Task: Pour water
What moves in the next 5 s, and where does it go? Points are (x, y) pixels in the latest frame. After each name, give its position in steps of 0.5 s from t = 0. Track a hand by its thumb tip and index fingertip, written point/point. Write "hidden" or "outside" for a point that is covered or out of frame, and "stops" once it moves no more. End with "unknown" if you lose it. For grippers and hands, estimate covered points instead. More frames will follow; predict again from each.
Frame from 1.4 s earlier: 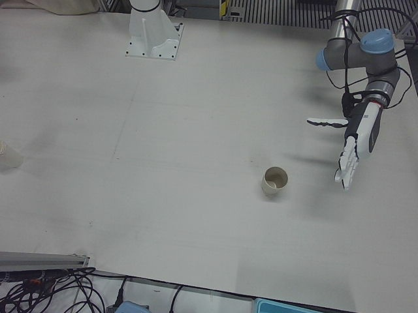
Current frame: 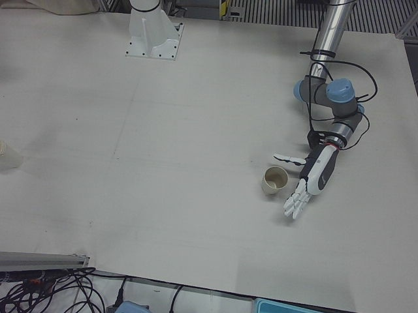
beige cup: (275, 181) (275, 181) (273, 180) (270, 179) (271, 176) (276, 174) (285, 175) (294, 174) (302, 164) (311, 154) (315, 150)
right robot hand: (274, 156)/(285, 207) (267, 156)/(273, 204) (263, 161)/(267, 203) (259, 166)/(263, 202) (263, 169)/(265, 194) (269, 170)/(270, 186) (274, 170)/(277, 187) (279, 169)/(285, 186) (286, 160)/(294, 177) (294, 151)/(304, 168) (297, 147)/(309, 165)

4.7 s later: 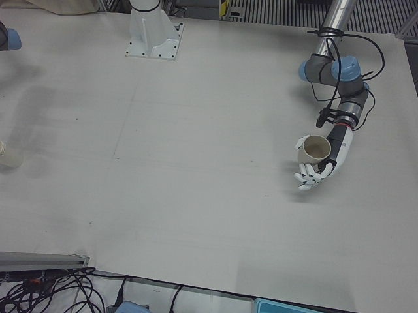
beige cup: (314, 151) (316, 150) (317, 149) (318, 150) (318, 150) (318, 150) (318, 149) (298, 148) (254, 146) (209, 143) (169, 133)
translucent white plastic cup: (7, 154) (7, 154) (7, 154) (7, 154) (7, 154) (5, 149) (4, 144) (3, 140) hidden hidden hidden
right robot hand: (297, 147)/(308, 165) (298, 147)/(309, 164) (300, 146)/(311, 164) (300, 146)/(311, 164) (300, 147)/(311, 164) (300, 146)/(311, 164) (300, 146)/(311, 163) (283, 144)/(291, 161) (245, 140)/(245, 158) (207, 136)/(200, 154) (169, 125)/(158, 144)
left robot hand: outside outside outside outside (17, 140)/(0, 166) (18, 139)/(0, 161) (18, 137)/(1, 153) (19, 136)/(1, 149) outside outside outside

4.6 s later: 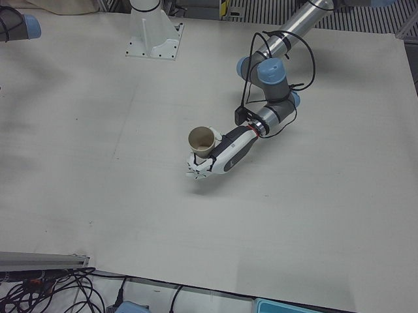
beige cup: (202, 143) (163, 131) (139, 122) (127, 114) (117, 107) (115, 107) (113, 105) (111, 103) (108, 100) (156, 119) (218, 143)
translucent white plastic cup: hidden hidden hidden hidden (15, 95) (33, 96) (39, 93) (37, 86) (35, 80) hidden hidden
right robot hand: (201, 136)/(193, 154) (163, 123)/(152, 142) (141, 113)/(128, 133) (129, 105)/(115, 125) (119, 99)/(105, 118) (118, 98)/(104, 118) (116, 97)/(102, 116) (114, 95)/(99, 113) (112, 94)/(96, 111) (156, 112)/(145, 130) (214, 135)/(209, 156)
left robot hand: outside outside outside outside (43, 105)/(17, 94) (56, 109)/(37, 98) (59, 108)/(45, 96) (56, 103)/(43, 90) (53, 98)/(41, 85) outside outside

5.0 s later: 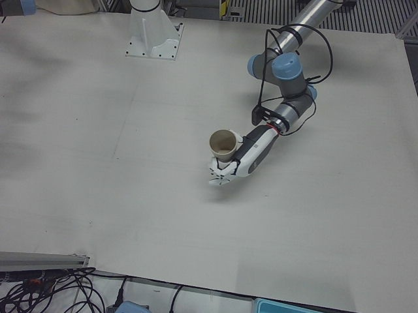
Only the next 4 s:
beige cup: (223, 145) (264, 149) (304, 152) (336, 155) (336, 155) (336, 155) (335, 156) (334, 157) (333, 160)
right robot hand: (219, 137)/(214, 158) (254, 143)/(256, 162) (290, 149)/(298, 166) (319, 154)/(332, 169) (319, 154)/(333, 169) (320, 155)/(333, 169) (319, 156)/(332, 172) (318, 157)/(330, 181) (319, 156)/(341, 194)

